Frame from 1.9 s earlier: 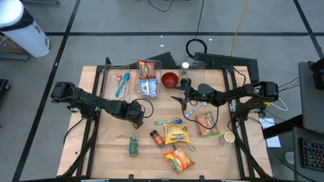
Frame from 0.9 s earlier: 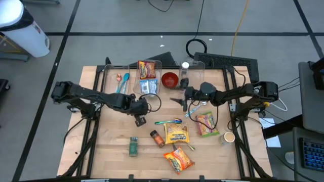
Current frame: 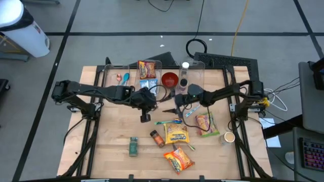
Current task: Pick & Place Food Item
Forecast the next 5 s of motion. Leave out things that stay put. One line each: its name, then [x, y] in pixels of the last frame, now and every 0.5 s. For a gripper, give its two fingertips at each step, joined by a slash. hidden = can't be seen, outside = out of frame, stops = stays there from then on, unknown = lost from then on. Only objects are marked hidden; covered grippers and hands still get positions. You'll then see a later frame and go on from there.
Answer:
brown spice jar: [154, 106] [156, 107] [156, 107] [156, 108] [156, 107] [156, 100] [159, 85] [166, 73] [176, 68] [186, 68] [191, 68]
robot's left gripper: [155, 107]/[155, 107] [156, 107]/[156, 107] [157, 107]/[157, 107] [158, 106]/[158, 107] [160, 99]/[161, 104] [152, 90]/[153, 96] [147, 93]/[148, 99] [142, 94]/[143, 99] stops
robot's right gripper: [162, 111]/[160, 103] [158, 113]/[155, 105] [157, 110]/[156, 108] [156, 109]/[156, 109] [156, 108]/[156, 108] [156, 99]/[156, 99] [161, 83]/[161, 83] [170, 66]/[170, 66] [176, 63]/[176, 63] [189, 66]/[189, 66] [195, 66]/[195, 66]

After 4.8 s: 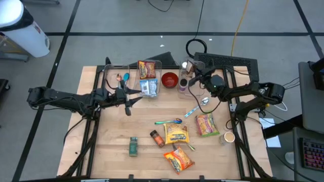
robot's right gripper: [193, 66]/[193, 66] [194, 67]/[194, 67] [195, 68]/[195, 68] [194, 69]/[194, 69] [194, 69]/[194, 69] [193, 69]/[195, 68] [191, 68]/[195, 66] [186, 70]/[189, 68] [179, 83]/[180, 78] stops

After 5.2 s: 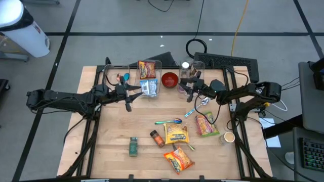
robot's left gripper: [142, 87]/[143, 93] [142, 87]/[143, 93] [142, 87]/[143, 93] [142, 87]/[143, 93] [142, 87]/[143, 92] [142, 88]/[143, 93] [142, 88]/[143, 94] [142, 88]/[143, 94] [142, 88]/[143, 94] [148, 89]/[149, 94] [149, 88]/[151, 93]
robot's right gripper: [179, 83]/[180, 79] [178, 84]/[180, 80] [178, 84]/[180, 80] [178, 84]/[179, 81] [177, 94]/[177, 90] [185, 89]/[186, 85] [201, 92]/[204, 89] [207, 93]/[210, 90] [207, 94]/[209, 93] [207, 98]/[209, 97] [207, 99]/[207, 98]

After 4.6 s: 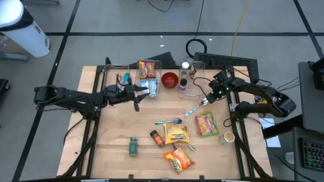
metal spoon with blue patterned handle: [197, 107] [197, 107] [195, 110] [191, 110] [185, 104] [179, 98] [172, 92] [170, 90] [169, 89] [168, 88] [157, 82]
robot's left gripper: [149, 88]/[150, 93] [149, 88]/[151, 93] [149, 88]/[151, 93] [149, 87]/[150, 92] [151, 84]/[153, 90] [158, 85]/[160, 95] [166, 86]/[168, 95] [165, 85]/[167, 93] [165, 86]/[166, 89] [165, 87]/[165, 88] [157, 82]/[158, 83]
robot's right gripper: [207, 98]/[209, 97] [207, 99]/[207, 98] [206, 100]/[206, 100] [202, 101]/[202, 101] [193, 95]/[193, 95] [185, 86]/[185, 85] [180, 86]/[180, 86] [180, 85]/[180, 85] [180, 85]/[180, 85] [180, 85]/[180, 85] [179, 86]/[180, 82]

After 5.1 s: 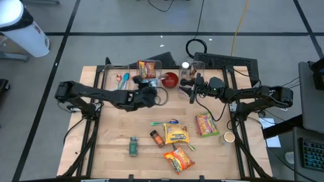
metal spoon with blue patterned handle: [154, 80] [115, 69] [115, 72] [116, 75] [117, 79] [118, 84] stops
robot's left gripper: [151, 81]/[152, 82] [116, 72]/[117, 72] [109, 71]/[110, 71] [116, 74]/[117, 75] [118, 78]/[119, 78] [121, 82]/[122, 82] [121, 82]/[122, 82] [120, 82]/[123, 83] [122, 80]/[125, 81] [118, 74]/[121, 76] [127, 82]/[128, 85]

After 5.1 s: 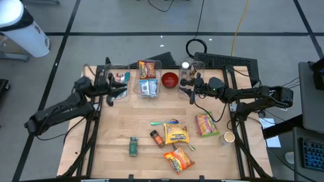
robot's left gripper: [127, 85]/[127, 89] [124, 93]/[123, 97] [124, 96]/[123, 100] [132, 95]/[132, 99] [141, 97]/[142, 101] [143, 100]/[144, 104] [145, 112]/[144, 116] [151, 118]/[150, 122] stops
robot's right gripper: [179, 87]/[181, 83] [179, 88]/[181, 83] [179, 89]/[180, 84] [179, 89]/[180, 84] [179, 89]/[180, 84] [179, 90]/[180, 85] [178, 97]/[178, 92] [178, 117]/[179, 109] [181, 123]/[181, 113] [189, 118]/[189, 110] [196, 121]/[196, 114]

